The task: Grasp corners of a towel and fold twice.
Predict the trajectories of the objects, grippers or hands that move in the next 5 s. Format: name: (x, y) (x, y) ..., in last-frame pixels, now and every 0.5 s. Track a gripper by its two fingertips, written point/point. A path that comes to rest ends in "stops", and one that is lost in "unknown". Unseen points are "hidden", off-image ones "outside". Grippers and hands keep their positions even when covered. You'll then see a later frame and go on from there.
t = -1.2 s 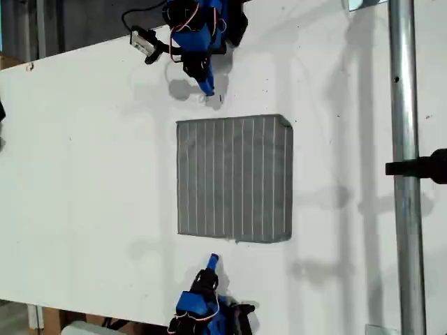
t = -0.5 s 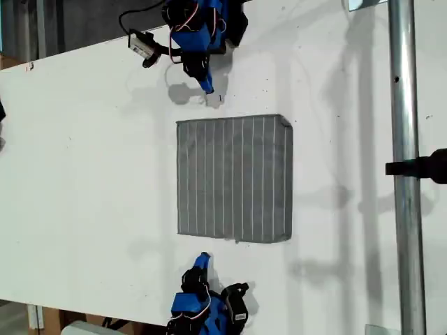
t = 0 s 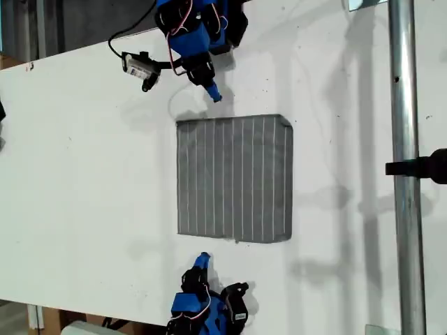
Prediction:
gray striped towel: (235, 179) (235, 179) (235, 179) (235, 179) (235, 180) (234, 181) (234, 181) (234, 181) (232, 181) (233, 184) (245, 191)
robot's left gripper: (206, 254)/(206, 254) (206, 254)/(206, 254) (205, 254)/(205, 254) (205, 254)/(205, 254) (206, 254)/(205, 254) (211, 255)/(211, 255) (253, 237)/(253, 236) (268, 238)/(283, 225) (267, 237)/(277, 223) (269, 239)/(269, 238) (262, 246)/(263, 246)
robot's right gripper: (216, 101)/(216, 101) (243, 117)/(242, 117) (252, 121)/(236, 110) (263, 118)/(242, 105) (268, 124)/(256, 115) (267, 132)/(267, 132) (266, 132)/(266, 131) (266, 131)/(265, 131) (265, 129)/(264, 129) (262, 131)/(262, 131) (269, 134)/(268, 134)

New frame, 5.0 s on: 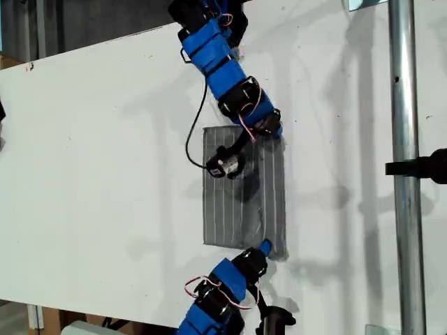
gray striped towel: (245, 191) (234, 190) (224, 190) (214, 189) (214, 191) (215, 191) (216, 188) (215, 153) (216, 156) (216, 165) (216, 165)
robot's left gripper: (262, 246)/(263, 246) (201, 240)/(201, 240) (213, 244)/(213, 243) (213, 249)/(215, 240) (217, 253)/(218, 252) (226, 248)/(226, 248) (226, 251)/(227, 250) (225, 251)/(226, 250) (225, 251)/(226, 250) (225, 250)/(226, 249) (223, 248)/(223, 248)
robot's right gripper: (269, 134)/(268, 134) (199, 146)/(198, 146) (216, 136)/(215, 136) (206, 118)/(196, 99) (197, 94)/(196, 77) (202, 120)/(202, 97) (217, 155)/(217, 139) (208, 98)/(208, 98) (207, 160)/(207, 159) (195, 184)/(191, 166) (195, 101)/(203, 77)

